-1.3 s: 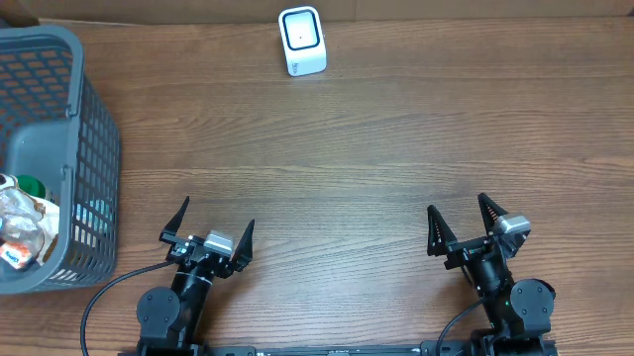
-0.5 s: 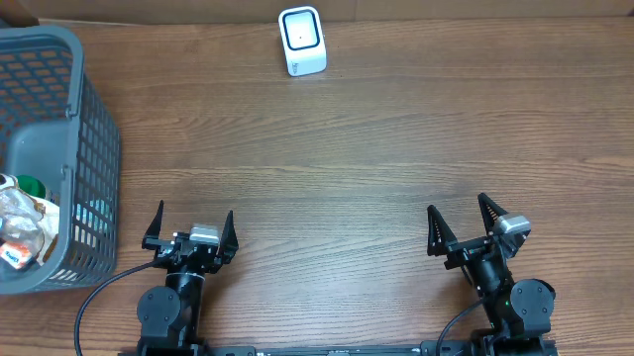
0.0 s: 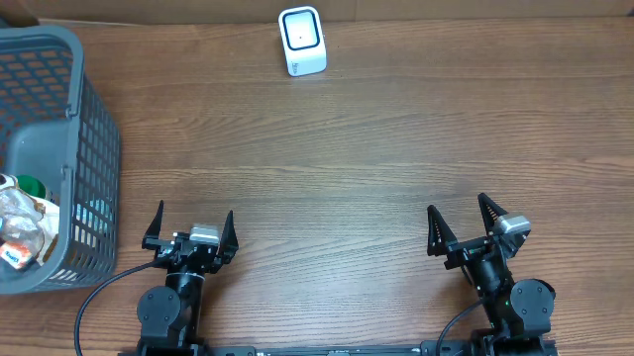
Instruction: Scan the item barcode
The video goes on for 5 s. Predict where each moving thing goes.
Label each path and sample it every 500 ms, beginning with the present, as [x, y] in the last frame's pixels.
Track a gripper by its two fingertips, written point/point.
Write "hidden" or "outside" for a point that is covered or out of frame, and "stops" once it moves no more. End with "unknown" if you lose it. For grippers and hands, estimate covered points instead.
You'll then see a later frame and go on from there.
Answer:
robot's left gripper: [168, 206]/[224, 215] [168, 206]/[224, 215] [168, 206]/[224, 215] [168, 206]/[224, 215] [168, 206]/[224, 215] [168, 206]/[224, 215] [170, 207]/[226, 215] [183, 208]/[237, 217] [189, 211]/[243, 223] [203, 174]/[256, 189] [236, 145]/[280, 155]

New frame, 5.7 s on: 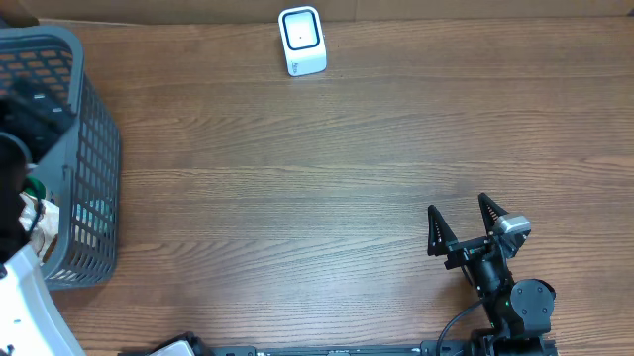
cream and brown snack pouch: [22, 223] [22, 223] [22, 223] [22, 223] [22, 223] hidden hidden [14, 196] [17, 166] hidden [69, 163]
robot's left gripper: outside/[42, 101] outside/[0, 136] outside/[19, 181] [12, 232]/[42, 192] [27, 254]/[54, 220] [39, 245]/[44, 238] [43, 244]/[43, 244] outside outside [113, 119]/[113, 119] [95, 104]/[133, 89]

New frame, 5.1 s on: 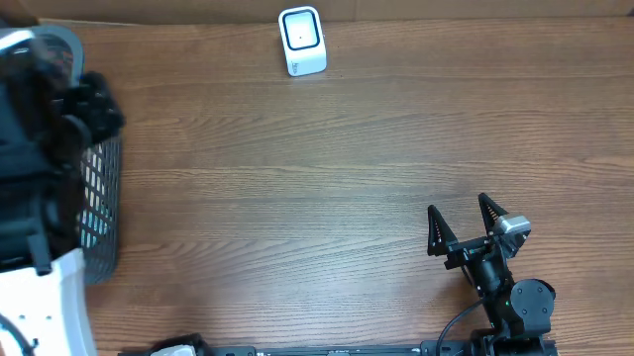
cream and brown snack pouch: [69, 163] [74, 168] [75, 170] [75, 170] [73, 173] [71, 176] [66, 172] [47, 152] [29, 122] [60, 104] [114, 97]
robot's left gripper: [52, 112]/[97, 87] outside [10, 172]/[44, 133] [56, 184]/[85, 156] [73, 184]/[100, 159] [82, 177]/[93, 168] [87, 174]/[88, 173] [62, 166]/[63, 166] [17, 132]/[17, 132] outside [118, 111]/[118, 111]

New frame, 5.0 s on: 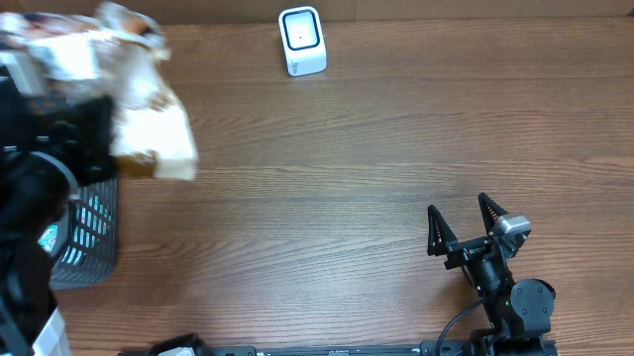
cream and brown snack pouch: [104, 94] [250, 138] [320, 174] [334, 185] stops
robot's left gripper: [104, 108]/[104, 108] [267, 144]/[267, 144] [317, 174]/[318, 174] [300, 172]/[337, 152] [132, 96]/[185, 65] outside outside/[4, 192] [33, 262]/[51, 227] [57, 265]/[75, 234] [71, 256]/[89, 226] [80, 243]/[84, 237]

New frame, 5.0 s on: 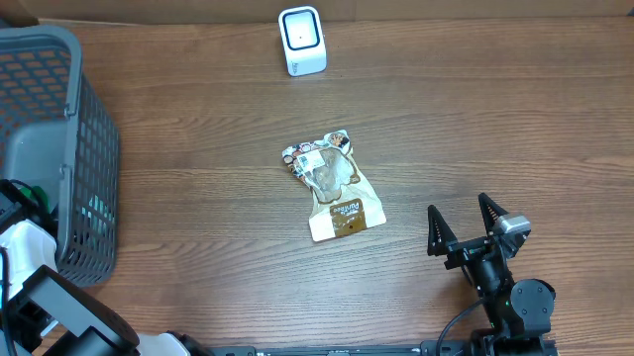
teal wipes packet: [83, 223] [62, 185] [10, 94] [133, 139] [256, 185] [282, 193] stops
robot's left gripper: [80, 242]/[84, 237] [77, 224]/[77, 224] outside [173, 110]/[173, 110] [255, 193]/[255, 193] [276, 202]/[277, 202] [258, 199]/[297, 180] [44, 111]/[111, 75] outside/[16, 143] [27, 215]/[53, 178] [42, 236]/[63, 207]

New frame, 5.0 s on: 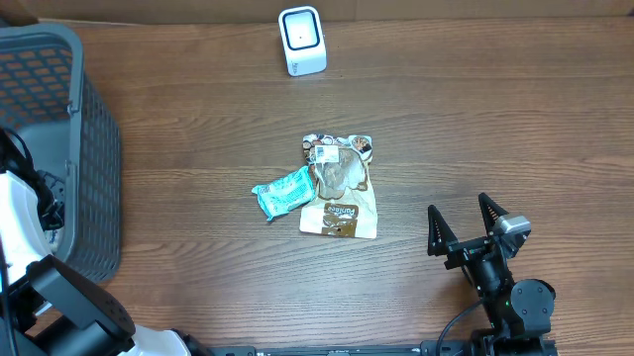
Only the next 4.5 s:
small teal tissue pack: [42, 237] hidden hidden hidden hidden [27, 162] [76, 116] [186, 146] [268, 181] [289, 186]
robot's left gripper: [42, 236]/[63, 207] [52, 246]/[71, 223] [48, 247]/[63, 227] [56, 239]/[56, 239] [59, 232]/[60, 232] [34, 169]/[34, 168] [75, 113]/[75, 113] [223, 175]/[223, 175] [286, 188]/[286, 188] [272, 168]/[309, 173]

